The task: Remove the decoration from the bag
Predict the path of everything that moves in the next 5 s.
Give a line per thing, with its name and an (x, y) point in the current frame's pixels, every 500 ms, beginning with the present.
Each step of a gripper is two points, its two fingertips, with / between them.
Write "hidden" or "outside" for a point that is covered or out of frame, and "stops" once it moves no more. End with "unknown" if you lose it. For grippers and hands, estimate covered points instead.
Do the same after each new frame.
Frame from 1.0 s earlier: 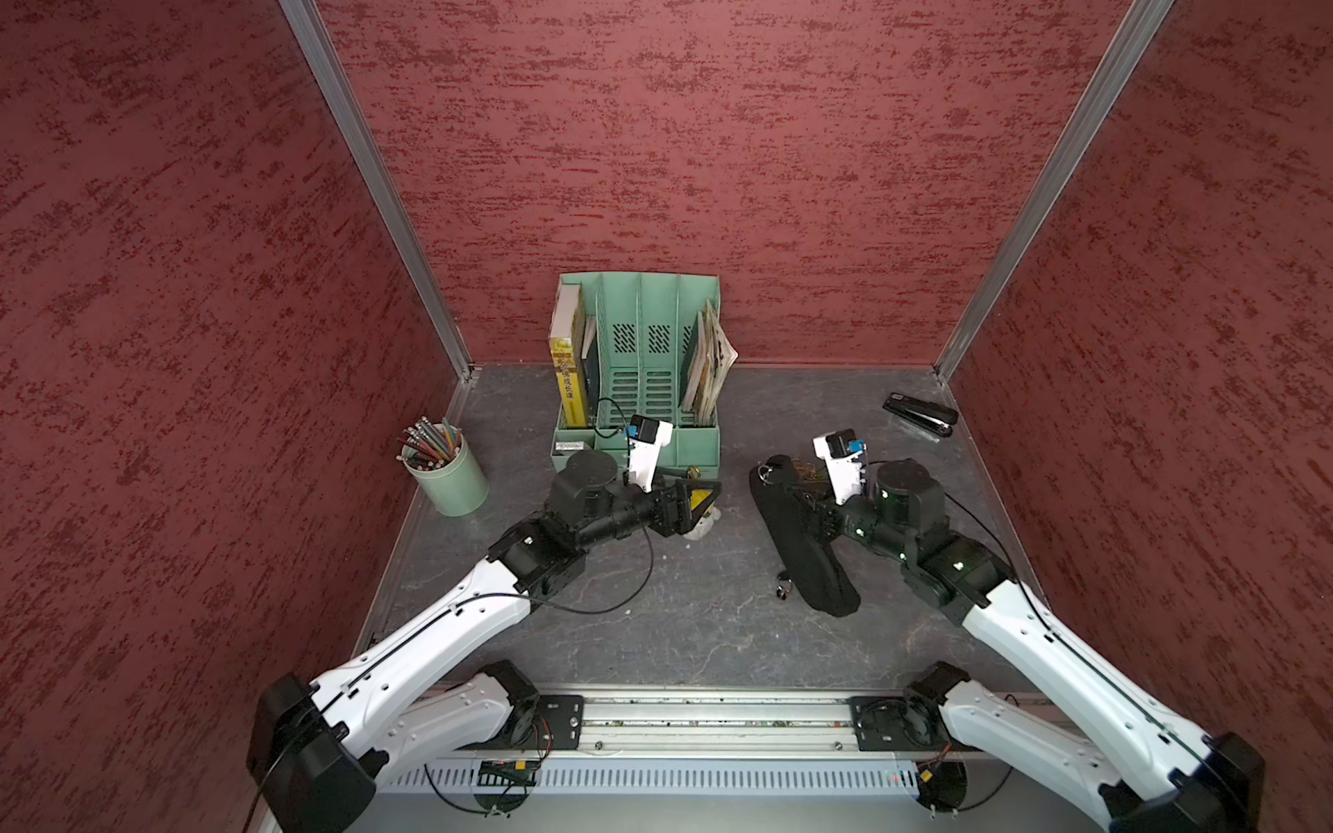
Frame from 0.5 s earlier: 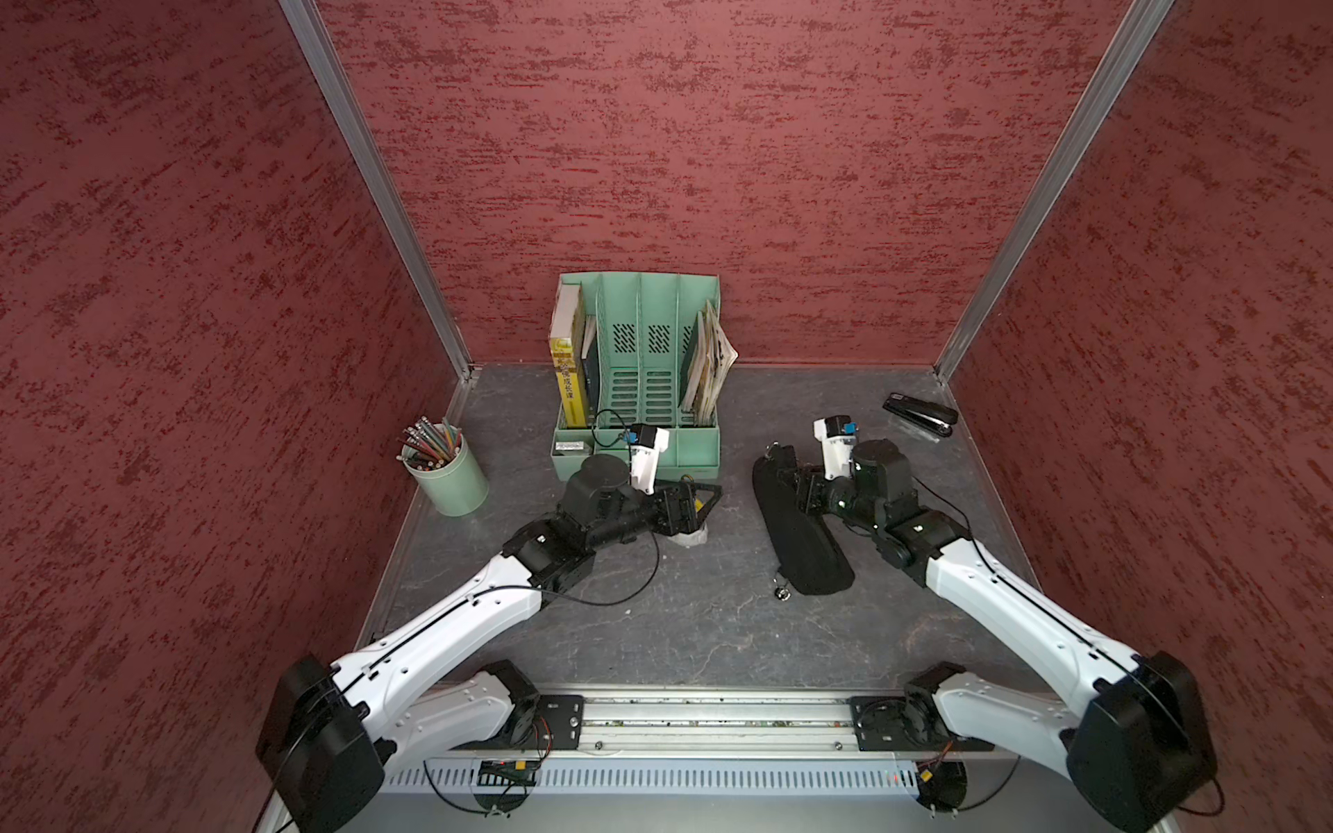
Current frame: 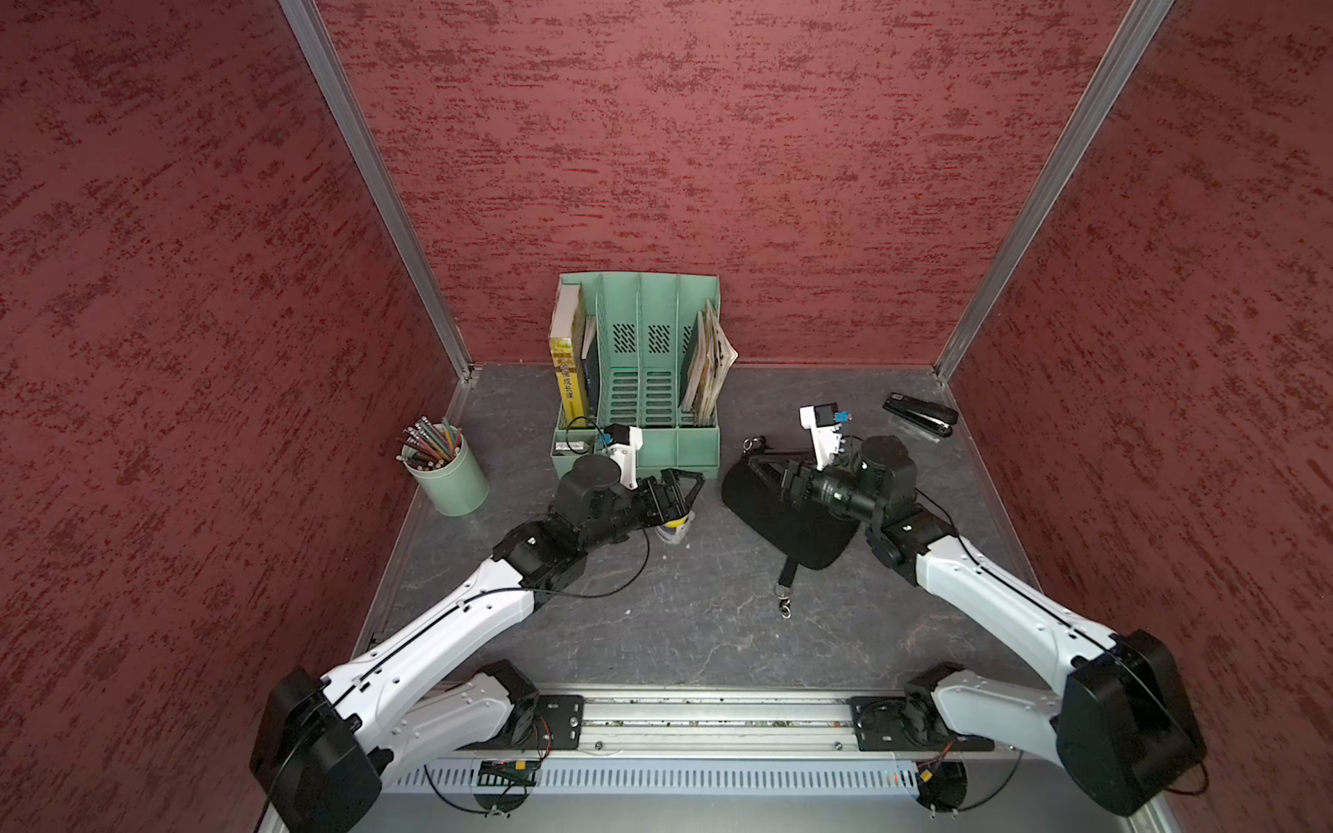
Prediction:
yellow, blue and grey plush charm: (673, 527) (666, 523) (678, 522) (685, 521) (687, 516) (704, 502) (704, 513) (697, 534) (706, 525) (710, 512) (710, 512)
robot's left gripper: (667, 488)/(702, 479) (663, 493)/(692, 469) (681, 489)/(708, 464) (685, 485)/(712, 461) (686, 484)/(714, 459) (683, 483)/(713, 458) (666, 485)/(700, 462) (638, 489)/(676, 467) (631, 489)/(672, 470) (551, 462)/(604, 450) (483, 482)/(537, 466)
robot's right gripper: (750, 460)/(763, 455) (712, 498)/(714, 482) (688, 508)/(691, 493) (684, 498)/(687, 489) (689, 488)/(689, 487) (709, 475)/(710, 474) (713, 486)/(714, 486) (693, 520)/(694, 520) (709, 495)/(724, 494) (788, 453)/(816, 449) (845, 463)/(882, 465)

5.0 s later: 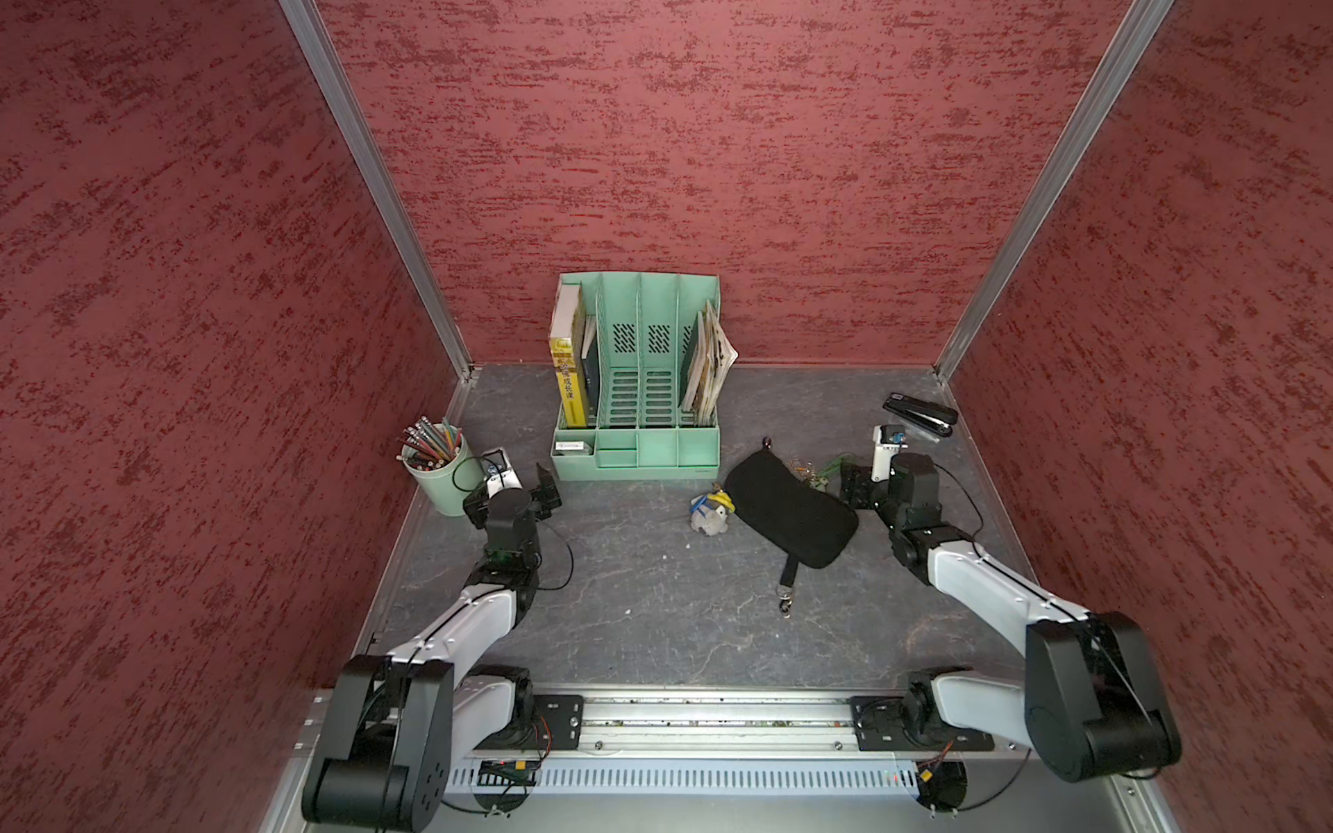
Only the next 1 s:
robot's left gripper: (484, 484)/(537, 467) (500, 477)/(551, 465) (512, 470)/(562, 463)

